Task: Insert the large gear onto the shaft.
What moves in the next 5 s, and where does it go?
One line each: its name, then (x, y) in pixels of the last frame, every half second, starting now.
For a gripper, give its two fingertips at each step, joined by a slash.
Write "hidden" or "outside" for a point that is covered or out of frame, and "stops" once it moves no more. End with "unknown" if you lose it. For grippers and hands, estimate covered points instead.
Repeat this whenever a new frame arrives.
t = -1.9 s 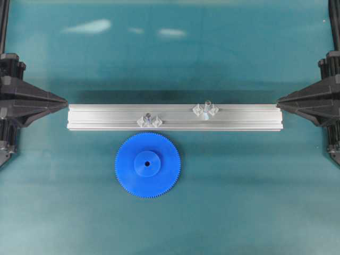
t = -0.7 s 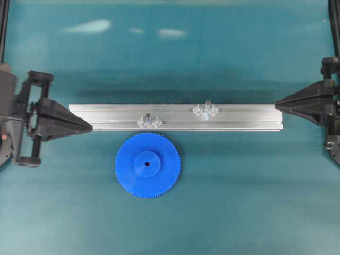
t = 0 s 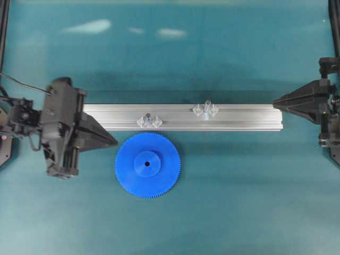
robot's left gripper: (111, 143)/(111, 145) (127, 150)/(127, 152) (136, 159)/(136, 161) (141, 162)/(141, 164) (146, 164)/(146, 166) (146, 163)/(146, 165) (150, 150)/(145, 180) (151, 149)/(148, 183) (150, 149)/(148, 183) (149, 149)/(148, 183) (148, 153)/(148, 181)

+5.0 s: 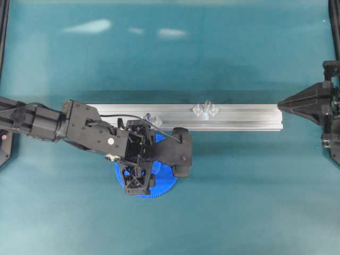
large blue gear: (148, 165) (148, 165) (153, 166) (160, 163) (172, 141) (187, 120) (205, 111) (209, 111) (209, 106) (209, 102) (209, 101)
robot's left gripper: (148, 153)/(148, 181) (150, 153)/(149, 181) (155, 151)/(155, 180) (164, 145)/(161, 175) (178, 119)/(174, 150) (191, 102)/(186, 134) (209, 95)/(204, 126) (214, 96)/(209, 126) (216, 91)/(212, 119) (215, 84)/(212, 113) (214, 84)/(210, 112)

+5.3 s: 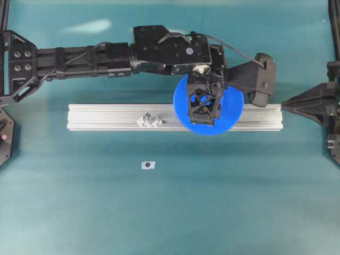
robot's left gripper: (212, 84)/(208, 113) (214, 83)/(210, 112) (216, 81)/(212, 110) (217, 91)/(214, 120) (212, 73)/(211, 101) (214, 94)/(211, 123) (206, 91)/(204, 120) (212, 87)/(211, 116) (210, 87)/(208, 116) (211, 88)/(209, 121) (218, 87)/(216, 123)

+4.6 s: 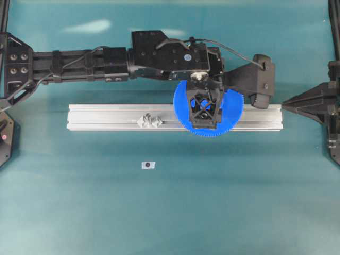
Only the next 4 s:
robot's left gripper: (211, 88)/(209, 121) (221, 86)/(218, 122) (202, 73)/(201, 110) (164, 75)/(167, 111) (139, 87)/(140, 122) (133, 93)/(133, 127) (125, 91)/(125, 126) (82, 87)/(81, 123) unknown
robot's right gripper: (283, 107)/(283, 103) (283, 106)/(283, 103) (292, 107)/(292, 104) (291, 111)/(291, 108) (290, 116)/(290, 113) stops

